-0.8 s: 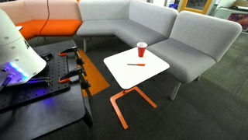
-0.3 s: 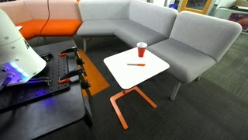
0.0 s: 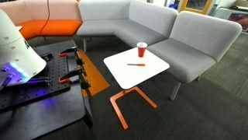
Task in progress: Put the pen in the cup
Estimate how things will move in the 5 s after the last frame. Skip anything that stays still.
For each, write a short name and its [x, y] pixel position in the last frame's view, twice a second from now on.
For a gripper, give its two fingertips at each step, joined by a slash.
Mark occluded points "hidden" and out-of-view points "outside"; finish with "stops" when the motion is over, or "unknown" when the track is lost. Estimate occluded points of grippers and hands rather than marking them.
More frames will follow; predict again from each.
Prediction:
grey pen with orange cap: [136, 65] [136, 65] [136, 65] [136, 65] [136, 65] [136, 65] [136, 65] [141, 61] [145, 54] [142, 41] [141, 35]
gripper: outside [124, 19]/[122, 16] [134, 42]/[133, 37] [132, 56]/[132, 50] [133, 62]/[134, 55] [136, 66]/[136, 60] [136, 67]/[136, 63] [138, 66]/[138, 65] [148, 55]/[148, 54] [145, 40]/[144, 39] [141, 33]/[139, 33]

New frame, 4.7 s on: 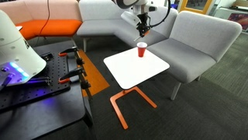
grey pen with orange cap: [141, 36] [141, 35] [141, 34] [141, 32] [146, 27] hidden hidden hidden hidden hidden hidden
red plastic cup: [141, 49] [141, 49] [141, 49] [141, 49] [141, 49] [141, 49] [141, 49] [141, 49] [141, 49] [139, 49] [136, 47]
gripper: [143, 37]/[142, 36] [141, 33]/[139, 32] [142, 34]/[140, 33] [142, 33]/[140, 32] [147, 28]/[146, 27] [145, 29]/[144, 29] [146, 32]/[144, 31] [146, 38]/[144, 38] [146, 40]/[145, 40] [151, 41]/[144, 40] [156, 35]/[145, 34]

